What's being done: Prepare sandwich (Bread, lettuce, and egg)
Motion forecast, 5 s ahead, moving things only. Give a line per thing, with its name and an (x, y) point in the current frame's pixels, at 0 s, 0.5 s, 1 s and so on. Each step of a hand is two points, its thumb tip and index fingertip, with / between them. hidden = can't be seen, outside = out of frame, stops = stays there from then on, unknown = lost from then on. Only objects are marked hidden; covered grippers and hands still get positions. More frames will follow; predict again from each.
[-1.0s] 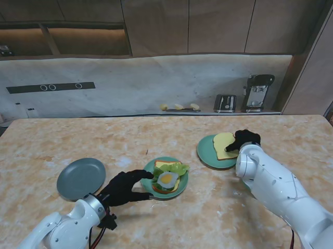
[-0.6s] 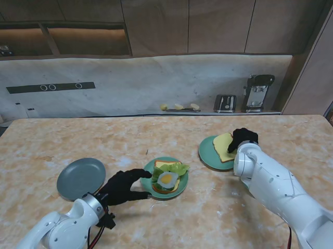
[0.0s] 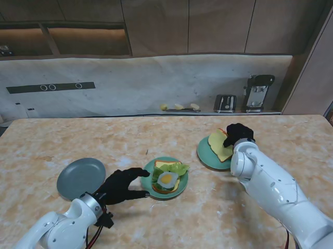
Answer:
bread slice: (221, 145) (220, 142) (209, 140) (195, 142) (180, 149) (168, 155) (163, 162) (162, 168) (163, 173) (165, 172) (167, 172)
left hand: (149, 195)/(150, 174) (148, 195)/(148, 174) (145, 195)/(144, 174) (143, 196)/(143, 174) stops
right hand: (224, 145)/(228, 135) (220, 142)/(225, 134) (208, 141)/(215, 133) (193, 144)/(203, 136) (177, 151)/(187, 144) (164, 156)/(176, 151) (160, 162)/(172, 158) (160, 165)/(171, 160) (161, 165)/(172, 161) (165, 164)/(175, 160) (171, 164)/(180, 159)

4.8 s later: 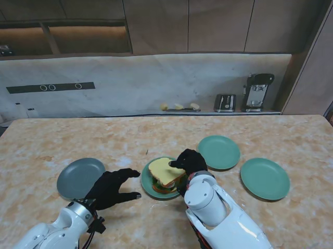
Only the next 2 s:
left hand: (141, 196)/(140, 174) (141, 195)/(140, 174) (141, 188)/(139, 168) (140, 187)/(139, 168) (141, 195)/(140, 174)
right hand: (169, 164)/(178, 160) (173, 164)/(183, 158) (189, 164)/(196, 153) (202, 183)/(205, 158) (208, 200)/(209, 172)

